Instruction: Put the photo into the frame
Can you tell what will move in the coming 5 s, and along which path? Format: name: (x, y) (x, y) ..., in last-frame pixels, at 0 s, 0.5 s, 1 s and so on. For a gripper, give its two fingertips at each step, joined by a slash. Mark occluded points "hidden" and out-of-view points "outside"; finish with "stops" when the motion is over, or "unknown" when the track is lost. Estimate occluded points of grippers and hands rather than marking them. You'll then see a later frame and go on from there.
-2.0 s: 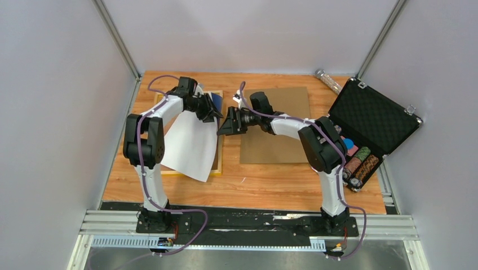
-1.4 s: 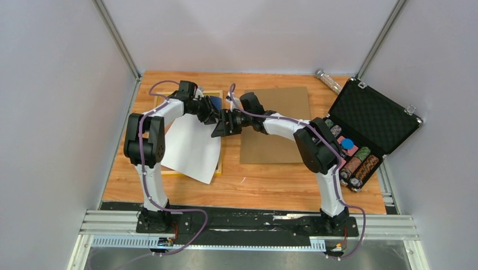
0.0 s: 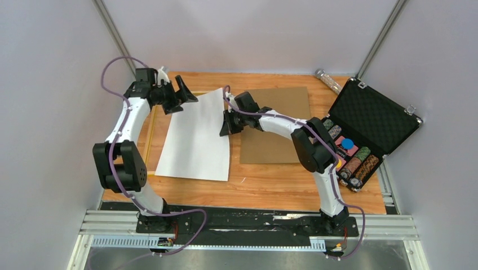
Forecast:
white photo sheet: (196, 136) (195, 134) (193, 132) (192, 131) (187, 131) stops
robot's left gripper: (183, 109)/(197, 100) (165, 103)/(183, 101) (154, 105)/(174, 107) (148, 106)/(170, 107) (148, 115)/(169, 115) (149, 120)/(169, 120) stops
robot's right gripper: (221, 134)/(221, 134) (219, 125)/(220, 125) (214, 122)/(215, 122) (213, 121)/(213, 121) (207, 118)/(207, 118) (207, 128)/(207, 128) (207, 128)/(208, 128) (203, 124)/(203, 124) (203, 123)/(206, 125) (203, 124)/(211, 127) (205, 122)/(217, 125)

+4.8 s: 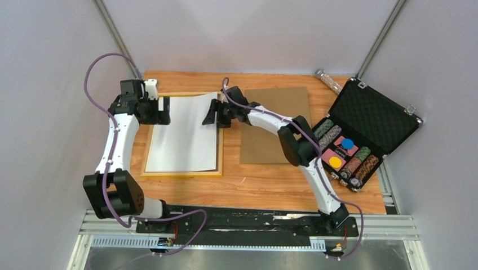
white photo sheet: (184, 132) (185, 133) (186, 133) (186, 133) (187, 133) (188, 133) (190, 133) (194, 134) (198, 134) (201, 134) (202, 134)
wooden picture frame: (185, 133) (185, 133) (186, 133) (186, 133) (187, 133) (188, 133) (190, 133) (194, 134) (198, 134) (201, 134) (202, 134)
robot's left gripper: (148, 120)/(169, 121) (144, 118)/(166, 118) (145, 121)/(165, 121) (149, 129)/(167, 128) (152, 131)/(169, 128) (152, 132)/(170, 130) (154, 132)/(172, 130) (158, 130)/(177, 129) (165, 130)/(183, 129) (166, 128)/(184, 128) (176, 116)/(195, 118)
robot's right gripper: (204, 123)/(214, 126) (212, 117)/(227, 118) (242, 120)/(257, 116) (252, 132)/(266, 122) (258, 129)/(273, 120) (262, 127)/(277, 120) (264, 126)/(278, 121) (264, 127)/(278, 122) (264, 128)/(279, 122) (266, 127)/(280, 122) (278, 122)/(293, 119)

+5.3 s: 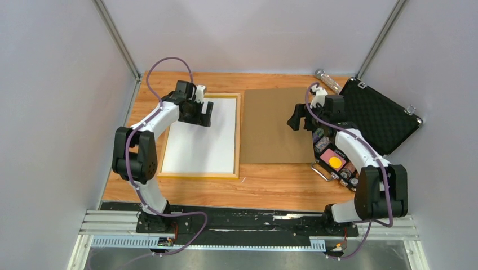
robot's left gripper: (192, 122)/(210, 125) (202, 129)/(218, 133) (204, 132)/(220, 136) (205, 131)/(221, 135) (202, 129)/(219, 133) (205, 116)/(222, 120) (237, 109)/(251, 114) (245, 122)/(260, 124) (239, 124)/(255, 127) stops
robot's right gripper: (288, 122)/(304, 120) (292, 121)/(308, 120) (295, 121)/(310, 120) (296, 122)/(311, 121) (297, 122)/(312, 122) (300, 123)/(315, 123) (300, 118)/(315, 118) (296, 121)/(310, 122) (295, 121)/(307, 123) (292, 120)/(301, 122) (296, 115)/(299, 116)

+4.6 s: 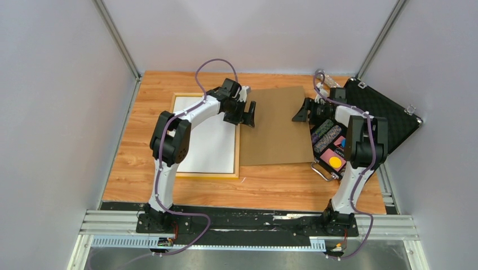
brown backing board: (276, 125) (274, 123) (275, 122) (268, 120) (260, 118) (255, 116) (250, 116) (244, 116) (238, 116) (235, 117) (229, 119)
robot's left gripper: (239, 124)/(255, 127) (240, 124)/(255, 127) (242, 124)/(257, 126) (248, 105)/(263, 107) (252, 91)/(267, 90) (246, 82)/(260, 76) (246, 75)/(259, 68) (246, 85)/(260, 78) (234, 90)/(250, 85) (225, 89)/(241, 86) (221, 92)/(238, 89)
robot's right gripper: (293, 119)/(300, 121) (296, 113)/(298, 114) (295, 108)/(296, 108) (287, 102)/(291, 103) (270, 100)/(275, 100) (257, 105)/(263, 102) (251, 105)/(256, 102) (242, 109)/(246, 106) (235, 111)/(239, 108) (233, 113)/(236, 110) (229, 114)/(232, 111)

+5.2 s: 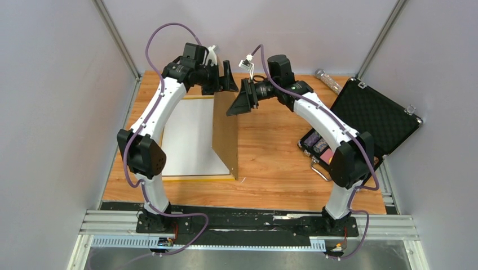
brown backing board: (226, 119) (224, 124) (229, 130) (234, 134) (239, 137) (243, 140) (243, 140) (242, 140) (241, 140) (240, 138) (236, 137)
robot's left gripper: (221, 93)/(238, 90) (218, 97)/(232, 94) (218, 101)/(222, 101) (223, 111)/(225, 111) (229, 112)/(229, 112) (230, 113)/(230, 113) (230, 114)/(230, 114) (228, 115)/(229, 114) (228, 120)/(232, 119) (234, 120)/(234, 120) (230, 120)/(230, 120)
robot's right gripper: (227, 113)/(230, 110) (234, 111)/(238, 109) (251, 109)/(255, 109) (255, 119)/(260, 118) (268, 139)/(277, 135) (280, 159)/(287, 152) (277, 157)/(283, 149) (275, 155)/(281, 148) (273, 154)/(279, 146) (273, 153)/(278, 145) (273, 141)/(279, 134)

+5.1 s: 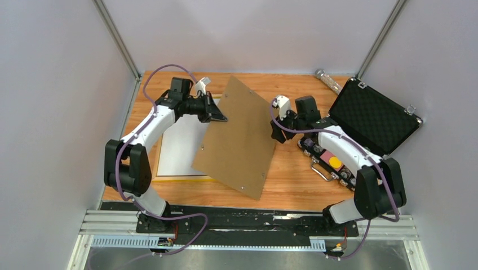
white photo sheet: (196, 136) (196, 136) (196, 136) (196, 136) (196, 136) (196, 136) (196, 136) (196, 136) (202, 137) (223, 138) (241, 137)
wooden picture frame: (196, 136) (196, 136) (196, 136) (196, 136) (196, 136) (196, 136) (196, 136) (196, 136) (202, 138) (223, 138) (241, 137)
brown backing board: (236, 137) (222, 119) (198, 119) (176, 122) (167, 122) (166, 122) (166, 122) (166, 122) (172, 121) (189, 117) (210, 111)
robot's left gripper: (227, 119)/(227, 119) (201, 104)/(201, 104) (171, 99)/(171, 99) (152, 108)/(152, 108) (145, 109)/(145, 109) (144, 109)/(144, 109) (145, 109)/(145, 109) (145, 110)/(145, 110) (149, 114)/(149, 114) (165, 108)/(165, 108) (189, 101)/(189, 101)
robot's right gripper: (272, 136)/(279, 129) (268, 116)/(277, 110) (259, 115)/(270, 111) (245, 121)/(257, 119) (237, 126)/(248, 124) (230, 131)/(240, 128) (228, 130)/(236, 128) (231, 128)/(235, 127) (233, 127)/(237, 126) (256, 127)/(259, 127) (277, 127)/(279, 128)

